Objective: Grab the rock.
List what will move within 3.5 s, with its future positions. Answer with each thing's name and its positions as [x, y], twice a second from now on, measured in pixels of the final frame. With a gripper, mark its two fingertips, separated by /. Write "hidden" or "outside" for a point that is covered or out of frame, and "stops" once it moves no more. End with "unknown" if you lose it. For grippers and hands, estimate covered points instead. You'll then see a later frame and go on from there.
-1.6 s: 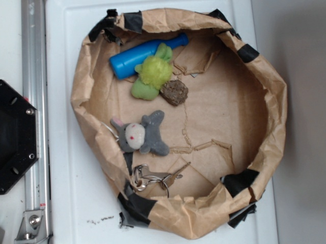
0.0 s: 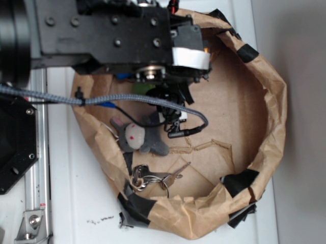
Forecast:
green plush frog: [152, 73] [152, 73] [153, 74] [154, 75] [155, 78] [155, 82] [164, 91] [183, 104]
robot's right gripper: [174, 57]/[181, 107] [176, 59]/[181, 109] [183, 68]/[174, 111] [186, 69]/[174, 110] [195, 75]/[183, 111] [187, 83]/[179, 112] [197, 85]/[199, 122] [223, 103]/[235, 141]

